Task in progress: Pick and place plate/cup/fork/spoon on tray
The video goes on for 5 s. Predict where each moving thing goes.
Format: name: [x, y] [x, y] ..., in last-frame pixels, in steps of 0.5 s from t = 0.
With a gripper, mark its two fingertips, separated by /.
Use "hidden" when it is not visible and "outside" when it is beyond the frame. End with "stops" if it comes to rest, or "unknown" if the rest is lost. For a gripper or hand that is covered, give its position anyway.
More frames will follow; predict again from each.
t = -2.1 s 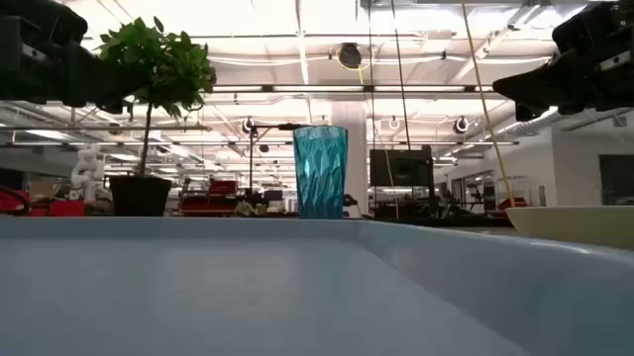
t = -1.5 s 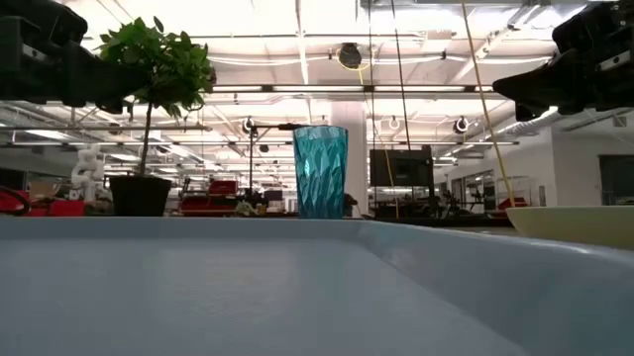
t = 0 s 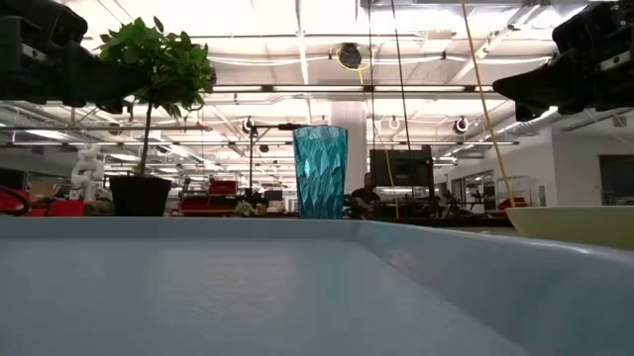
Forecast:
robot's left gripper: [149, 78]/[147, 77] [149, 78]/[147, 77] [149, 79]/[147, 77] [150, 78]/[147, 77] [151, 69]/[149, 68] [163, 34]/[162, 32] outside [224, 23]/[223, 22] [233, 35]/[232, 34] stops
robot's right gripper: [493, 93]/[493, 93] [491, 80]/[491, 80] outside outside outside [344, 52]/[344, 52] [332, 81]/[333, 83] [334, 95]/[333, 98] [332, 115]/[330, 116] [334, 122]/[333, 122] [334, 120]/[334, 120]

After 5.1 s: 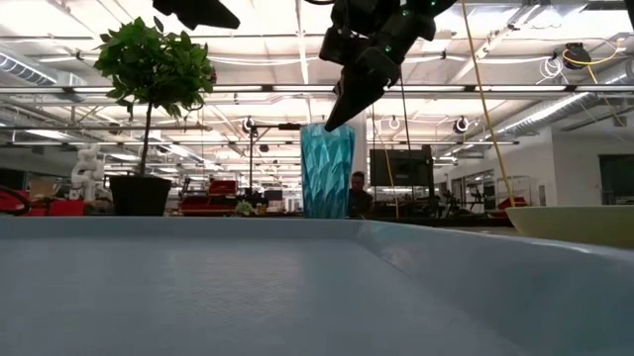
blue faceted cup: [327, 171] [322, 141] [318, 98] [314, 86] [316, 125] [329, 139] [326, 143] [325, 143] [328, 146] [321, 147] [315, 148]
robot's left gripper: [238, 26]/[237, 25] [254, 35]/[251, 31] stops
robot's right gripper: [334, 119]/[334, 119] [332, 84]/[332, 84] [337, 30]/[337, 30] [332, 13]/[332, 13] [327, 50]/[327, 50] [336, 64]/[336, 65] [336, 62]/[335, 64] [337, 62]/[335, 65] [347, 89]/[344, 92] [333, 79]/[331, 82] [328, 66]/[325, 72]

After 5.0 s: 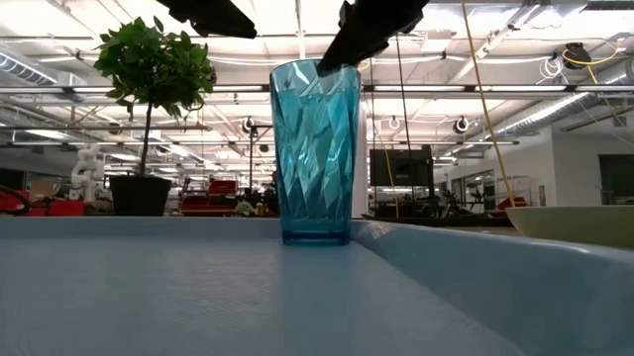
pale green plate: [604, 227] [604, 227] [604, 227] [604, 227] [604, 227] [602, 222] [587, 181] [546, 89] [459, 17] [404, 11] [349, 6]
robot's left gripper: [255, 35]/[252, 30] [254, 37]/[251, 31] [244, 14]/[239, 2] outside outside outside outside outside outside outside outside
robot's right gripper: [328, 66]/[325, 72] outside/[350, 10] outside outside outside outside outside [593, 34]/[593, 34] outside outside outside

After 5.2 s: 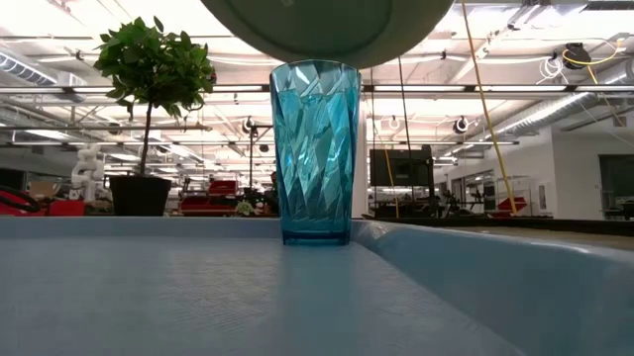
pale green plate: [327, 4] [323, 3] [320, 3] [288, 2] [256, 0] [199, 10] [142, 58] [115, 88] [123, 117] [124, 154] [124, 202]

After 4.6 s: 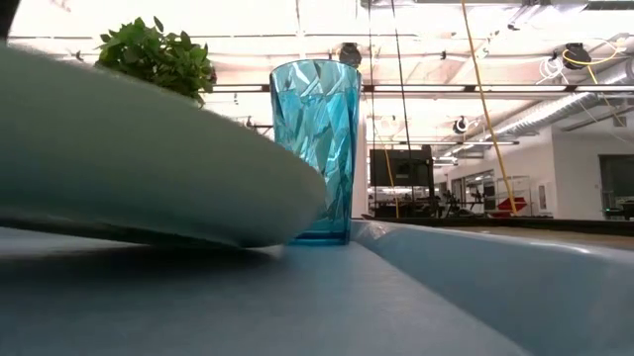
pale green plate: [124, 161] [124, 207] [124, 227] stops
robot's left gripper: outside outside outside [141, 47]/[135, 42] [204, 109]/[207, 108] [188, 158]/[197, 157] [192, 190]/[204, 189] [196, 222]/[208, 223] [201, 231]/[212, 233] [206, 232]/[210, 233] [200, 222]/[200, 222]

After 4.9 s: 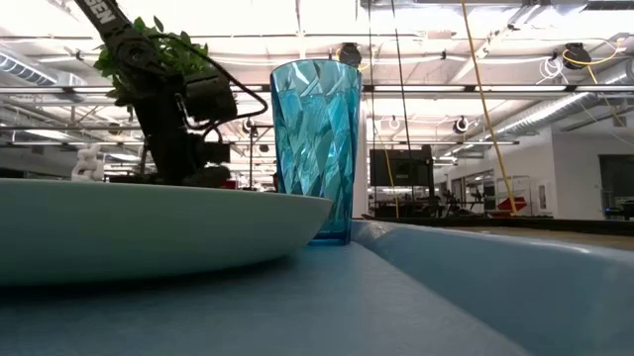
pale green plate: [124, 227] [124, 227] [124, 227] [124, 227] [124, 227] [124, 227] [124, 227] [125, 228] [128, 228] [138, 227] [138, 227]
robot's left gripper: [201, 229]/[201, 229] [181, 197]/[182, 197] [134, 170]/[135, 169] outside outside outside outside outside outside outside outside

